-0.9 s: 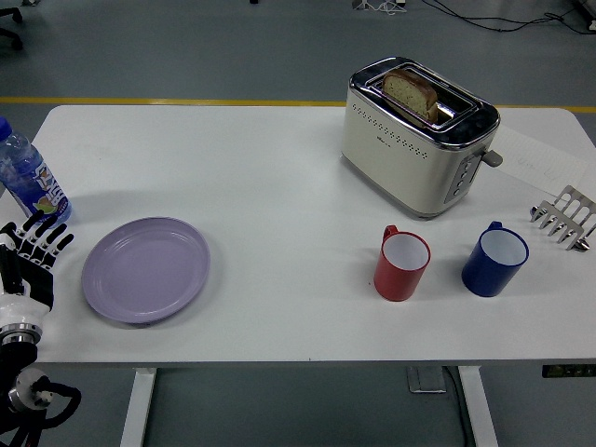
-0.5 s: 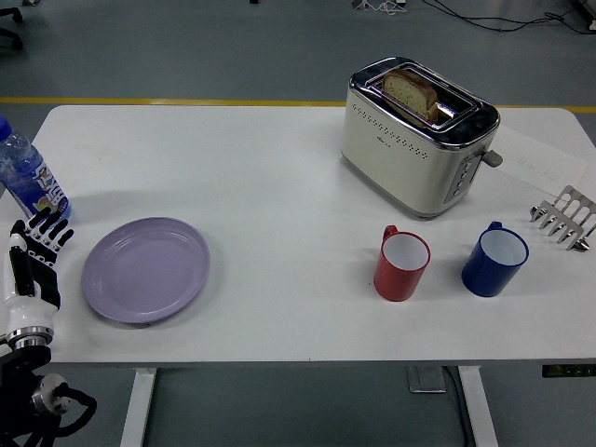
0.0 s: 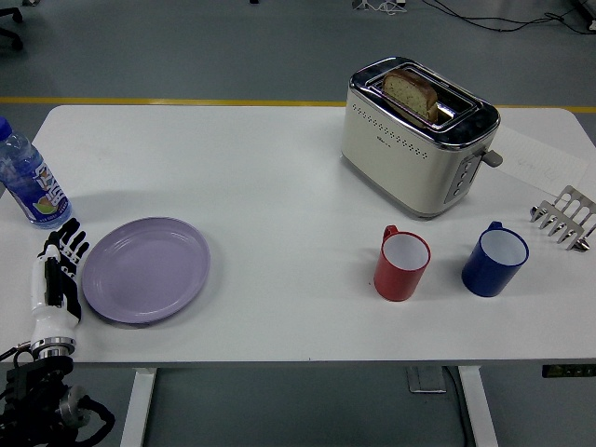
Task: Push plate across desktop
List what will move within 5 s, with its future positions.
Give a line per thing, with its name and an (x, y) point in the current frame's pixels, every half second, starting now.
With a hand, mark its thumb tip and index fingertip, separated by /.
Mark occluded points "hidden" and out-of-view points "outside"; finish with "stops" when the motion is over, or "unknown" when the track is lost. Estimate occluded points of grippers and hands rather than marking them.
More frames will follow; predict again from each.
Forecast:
purple plate: (146, 270) (148, 269) (159, 265) (178, 261) (208, 258) (235, 259) (260, 264) (289, 273) (310, 279) (318, 283) (319, 283)
black and white robot hand: (54, 234)/(74, 220) (61, 229)/(78, 215) (73, 225)/(90, 210) (93, 222)/(110, 207) (126, 217)/(144, 202) (160, 219)/(176, 205) (190, 222)/(206, 208) (220, 225)/(238, 209) (241, 225)/(261, 209) (241, 223)/(261, 207) (153, 199)/(176, 184)

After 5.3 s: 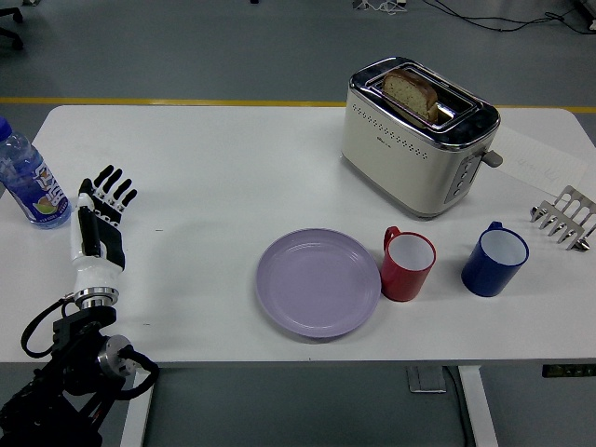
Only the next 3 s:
black and white robot hand: (88, 181)/(112, 167) (36, 205)/(70, 193) (0, 210)/(26, 195) (5, 210)/(37, 195) (0, 212)/(32, 197) (1, 215)/(34, 199) (0, 214)/(27, 198)

